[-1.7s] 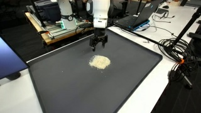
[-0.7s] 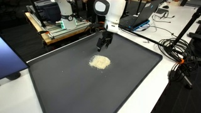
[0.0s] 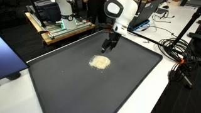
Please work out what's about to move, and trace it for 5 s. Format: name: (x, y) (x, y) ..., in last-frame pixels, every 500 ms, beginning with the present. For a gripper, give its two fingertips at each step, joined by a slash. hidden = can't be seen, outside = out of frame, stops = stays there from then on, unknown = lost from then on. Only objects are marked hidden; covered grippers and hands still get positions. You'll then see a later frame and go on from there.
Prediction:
gripper: (103, 53)/(109, 52) (105, 53)/(110, 54) (109, 54)/(112, 56) (109, 57)/(113, 59) (107, 59)/(114, 58) (107, 57)/(116, 53) (100, 57)/(110, 52) (92, 57)/(103, 53) (91, 57)/(102, 54) (93, 58)/(103, 55) (93, 59)/(103, 56)

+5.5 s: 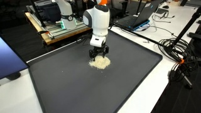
gripper: (94, 61)/(103, 58) (98, 61)/(101, 60) (99, 61)/(100, 61) (99, 61)/(100, 61) (98, 61)/(100, 60) (96, 61)/(104, 58) (97, 57)/(107, 54) (98, 52)/(106, 52) (101, 52)/(108, 53) (105, 53)/(110, 53) (107, 54)/(114, 52)

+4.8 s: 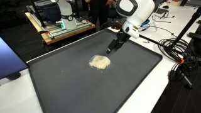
gripper: (108, 53)/(113, 52) (106, 57)/(113, 52) (104, 61)/(113, 54) (100, 65)/(109, 56) (97, 68)/(106, 57) (96, 73)/(103, 62) (94, 72)/(100, 61) (91, 63)/(96, 52) (88, 58)/(96, 48) (88, 56)/(97, 47) (86, 53)/(95, 46)

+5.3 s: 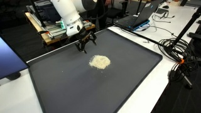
gripper: (86, 53)/(95, 46) (86, 53)/(95, 46) (88, 52)/(96, 46) (89, 52)/(97, 46) (93, 51)/(100, 46) (93, 50)/(101, 46) (93, 48)/(101, 44) (93, 50)/(101, 45) (92, 51)/(100, 47) (91, 51)/(100, 47) (92, 49)/(100, 45)

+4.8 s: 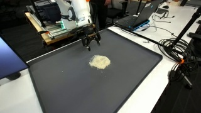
gripper: (91, 51)/(99, 46) (92, 47)/(100, 43) (95, 44)/(102, 41) (100, 45)/(106, 43) (105, 49)/(110, 46) (105, 53)/(110, 48) (105, 57)/(108, 50) (100, 59)/(101, 51) (96, 56)/(95, 49) (96, 56)/(95, 49) (95, 57)/(93, 50)

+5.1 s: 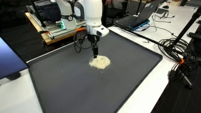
gripper: (95, 58)/(93, 51) (96, 62)/(93, 55) (97, 64)/(95, 57) (97, 65)/(95, 58) (97, 65)/(96, 59) (98, 63)/(97, 61) (98, 62)/(98, 62) (98, 62)/(98, 62) (98, 62)/(98, 62) (100, 63)/(98, 59) (100, 61)/(96, 54)

